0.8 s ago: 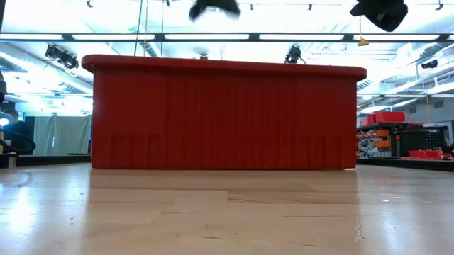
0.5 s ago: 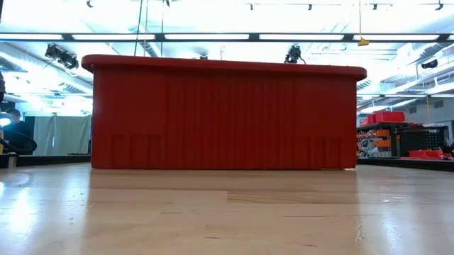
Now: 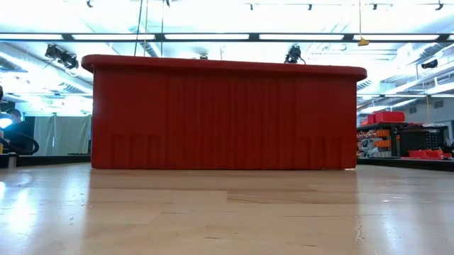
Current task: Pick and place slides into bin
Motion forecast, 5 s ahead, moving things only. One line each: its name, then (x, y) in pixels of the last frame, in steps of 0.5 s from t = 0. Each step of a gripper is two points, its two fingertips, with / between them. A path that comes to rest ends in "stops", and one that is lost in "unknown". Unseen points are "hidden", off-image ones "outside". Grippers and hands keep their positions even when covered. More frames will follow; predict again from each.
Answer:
robot's left gripper: outside outside (110, 3)/(110, 2) (107, 5)/(106, 2) (107, 8)/(106, 6) (107, 11)/(105, 7) (105, 30)/(104, 28) (94, 42)/(91, 40) (82, 36)/(78, 34) stops
robot's right gripper: outside outside outside (370, 15)/(363, 29) (365, 25)/(359, 38) stops

